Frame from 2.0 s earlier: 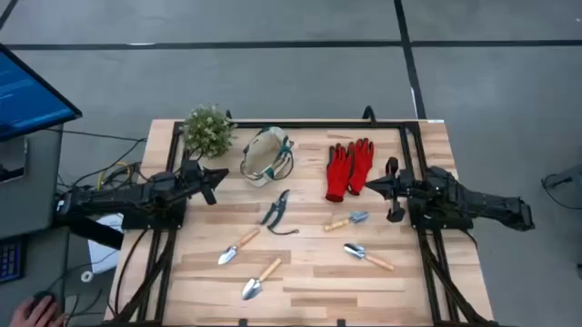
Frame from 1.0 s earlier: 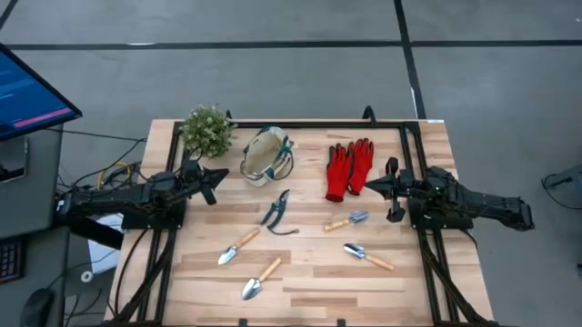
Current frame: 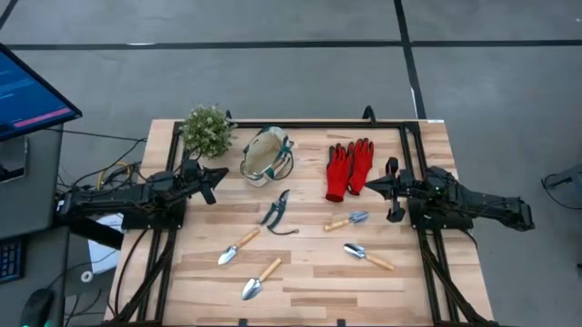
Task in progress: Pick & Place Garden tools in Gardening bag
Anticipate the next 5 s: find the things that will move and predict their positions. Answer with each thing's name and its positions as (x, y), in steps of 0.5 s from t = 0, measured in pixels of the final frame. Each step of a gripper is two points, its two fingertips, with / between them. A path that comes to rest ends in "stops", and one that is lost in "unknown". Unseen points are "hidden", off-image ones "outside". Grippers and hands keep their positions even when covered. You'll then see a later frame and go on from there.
red gardening glove: (360, 165) (360, 165) (360, 165) (360, 165) (360, 165) (360, 165) (360, 157) (359, 136) (307, 96) (258, 115) (252, 133)
left gripper: (228, 171)/(228, 168) (227, 167)/(226, 164) (217, 156)/(216, 153) stops
right gripper: (365, 183)/(365, 185) (365, 183)/(365, 185) (372, 165)/(372, 168) (367, 155)/(366, 163) (362, 145)/(361, 158) (358, 152)/(357, 167) (357, 149)/(356, 159) (357, 130)/(356, 135) (311, 102)/(310, 105) (264, 115)/(263, 118) (259, 131)/(258, 135)

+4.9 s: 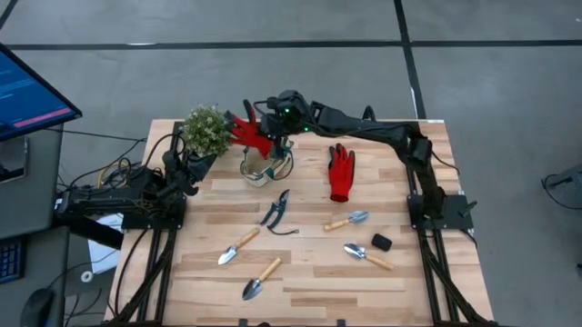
red gardening glove: (250, 132) (261, 137) (264, 146) (268, 151) (275, 155) (275, 155) hidden (280, 157) stops
canvas gardening bag: (266, 156) (267, 156) (270, 156) (276, 154) (280, 153) stops
right gripper: (257, 131)/(256, 134) (265, 133)/(264, 136) (271, 147)/(270, 150) (277, 150)/(276, 155) (278, 145)/(276, 155) (273, 150)/(272, 155) (276, 163)/(276, 166) (285, 148)/(284, 152) (334, 134)/(332, 144) (337, 144)/(334, 154) (341, 153)/(337, 164)

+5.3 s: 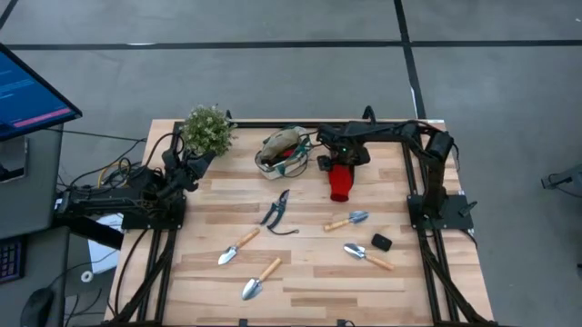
red gardening glove: (341, 172) (341, 169) (328, 114) (286, 102) (284, 118) (283, 135) (282, 145) (284, 146) stops
right gripper: (343, 158)/(338, 170) (343, 165)/(341, 168) (328, 110)/(326, 114) (285, 100)/(284, 104) (285, 119)/(284, 123) (285, 139)/(284, 143) (285, 149)/(284, 154) (285, 145)/(283, 153) (284, 141)/(282, 152) (282, 140)/(279, 150) (282, 149)/(281, 155)

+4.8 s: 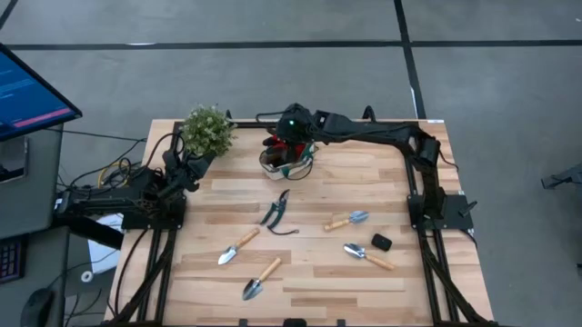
red gardening glove: (286, 147) (287, 151) stops
left gripper: (216, 153)/(214, 150) (216, 153)/(214, 150) (216, 153)/(214, 150) (216, 153)/(214, 150) (220, 153)/(218, 150) (231, 153)/(230, 150) (258, 169)/(258, 166) (257, 202)/(258, 199) (256, 211)/(257, 208) stops
right gripper: (281, 145)/(279, 152) (285, 155)/(284, 159) (282, 150)/(281, 154) (281, 156)/(280, 160) (301, 160)/(301, 163) (334, 142)/(334, 145) (369, 175)/(369, 179) (371, 213)/(375, 221) (357, 218)/(361, 228) (341, 215)/(345, 227) (339, 216)/(340, 219)

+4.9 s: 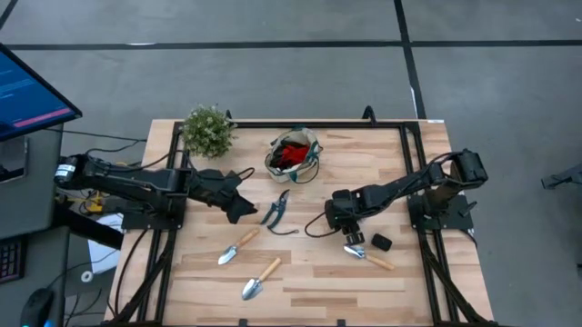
small wooden-handled trowel: hidden (343, 183) (352, 170) (375, 165) (360, 155) (329, 128) (321, 109) (306, 132) (295, 150) stops
left gripper: (257, 213)/(257, 210) (257, 212)/(257, 209) (257, 210)/(257, 207) (257, 207)/(257, 205) (257, 206)/(257, 203) (257, 205)/(257, 203) stops
right gripper: (340, 222)/(341, 225) (336, 192)/(336, 196) (348, 167)/(348, 171) (376, 161)/(374, 164) (362, 150)/(359, 153) (326, 110)/(323, 114) (326, 88)/(321, 92) (299, 121)/(297, 125) (280, 145)/(280, 149) (284, 148)/(284, 151) (279, 145)/(279, 149)

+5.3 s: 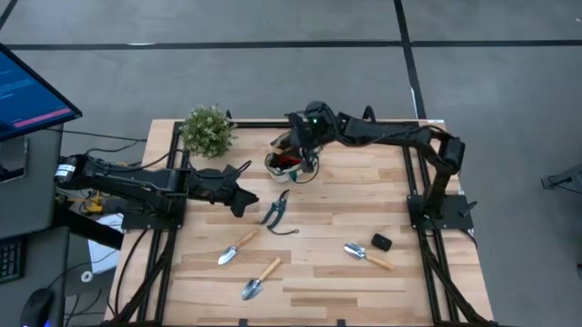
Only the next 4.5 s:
small wooden-handled trowel: (293, 149) (293, 135) (293, 145) (294, 150) (294, 154) stops
left gripper: (259, 201)/(259, 198) (259, 201)/(259, 198) (259, 201)/(259, 198) (259, 201)/(259, 198) (259, 200)/(259, 197) (260, 197)/(260, 195) (260, 193)/(260, 191) (253, 178)/(253, 174) (240, 170)/(239, 163) (242, 172)/(240, 164)
right gripper: (276, 144)/(276, 147) (279, 132)/(279, 135) (282, 142)/(281, 145) (287, 142)/(286, 152) (290, 137)/(288, 149) (313, 142)/(312, 156) (351, 158)/(351, 173) (376, 208)/(381, 219) (376, 239)/(383, 248) (373, 253)/(382, 261)

